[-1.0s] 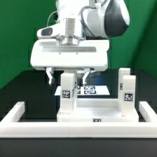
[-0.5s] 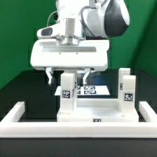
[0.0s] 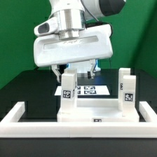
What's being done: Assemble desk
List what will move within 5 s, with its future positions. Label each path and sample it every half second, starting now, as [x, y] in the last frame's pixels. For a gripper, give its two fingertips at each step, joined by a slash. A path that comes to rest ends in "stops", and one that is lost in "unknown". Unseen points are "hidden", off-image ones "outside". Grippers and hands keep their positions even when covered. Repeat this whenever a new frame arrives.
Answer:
white desk leg: [68, 93] [68, 94] [69, 93] [70, 93] [73, 94] [77, 95] [77, 95] [76, 95] [76, 95] [77, 96] [78, 98]
white desk top: [98, 111] [99, 111] [102, 112] [103, 112] [105, 111] [106, 110] [106, 110] [106, 110] [106, 111] [106, 112] [105, 112]
robot gripper: [60, 82]/[91, 78] [54, 83]/[83, 80] [60, 82]/[78, 82] [65, 81]/[76, 84] [72, 82]/[79, 86] [76, 83]/[84, 88] [66, 85]/[89, 86] [65, 86]/[85, 85] [67, 85]/[79, 86] [72, 84]/[75, 89] [71, 86]/[79, 89]

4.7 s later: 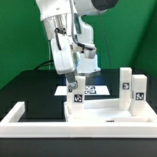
white desk leg: [78, 97] [77, 98] [76, 98] [76, 98] [76, 98] [76, 98] [77, 98] [77, 98] [77, 98] [74, 98] [74, 98]
robot gripper: [75, 84]/[73, 90] [69, 87]/[82, 89] [62, 89]/[91, 88] [67, 91]/[87, 90] [69, 90]/[83, 92] [72, 89]/[82, 93] [75, 88]/[81, 94] [63, 93]/[84, 93] [57, 92]/[88, 89] [64, 91]/[80, 91] [69, 91]/[77, 92]

